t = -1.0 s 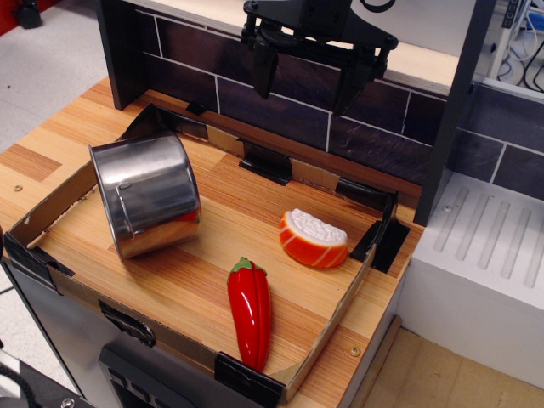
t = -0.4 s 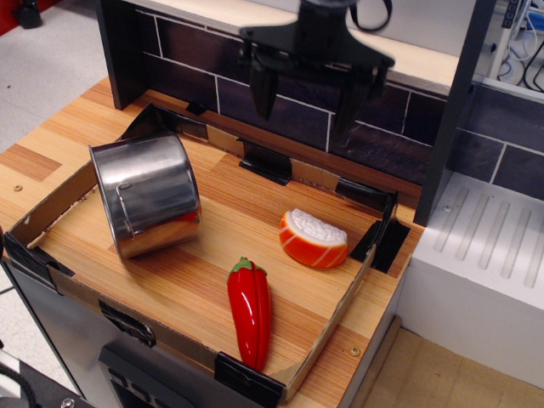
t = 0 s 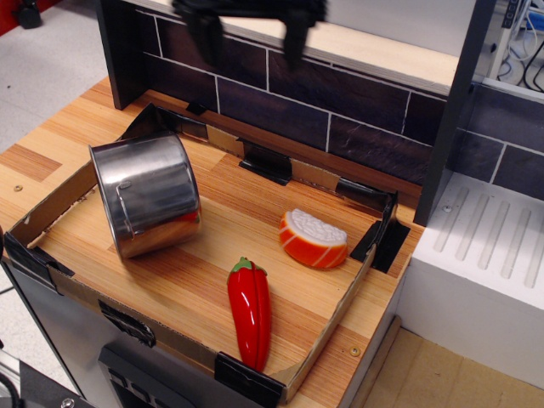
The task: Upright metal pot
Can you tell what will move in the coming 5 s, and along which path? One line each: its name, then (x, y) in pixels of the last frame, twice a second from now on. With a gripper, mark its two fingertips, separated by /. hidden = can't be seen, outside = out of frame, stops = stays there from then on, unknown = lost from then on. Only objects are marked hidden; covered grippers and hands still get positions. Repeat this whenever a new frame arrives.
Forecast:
metal pot: (146, 195) (146, 195) (146, 195) (146, 194) (147, 193) (139, 184) (132, 176) (124, 167) (127, 182) (125, 172) (149, 180)
black robot gripper: (212, 65)/(292, 69) (115, 84)/(199, 83) (45, 141)/(122, 140) (65, 169)/(138, 167) (70, 181)/(140, 179) (74, 177)/(134, 179) (78, 173)/(128, 178) (82, 169)/(122, 178) (109, 161)/(144, 178) (118, 176)/(157, 197) (124, 165)/(192, 195)

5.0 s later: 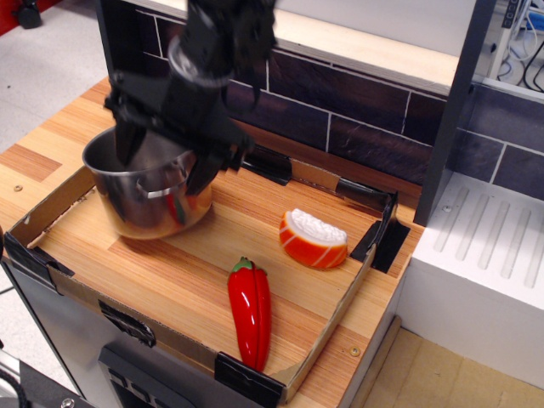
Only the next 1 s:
metal pot: (149, 180) (153, 193) (153, 193)
black robot gripper: (124, 165)/(192, 195) (109, 122)/(185, 144) (104, 54)/(184, 59)

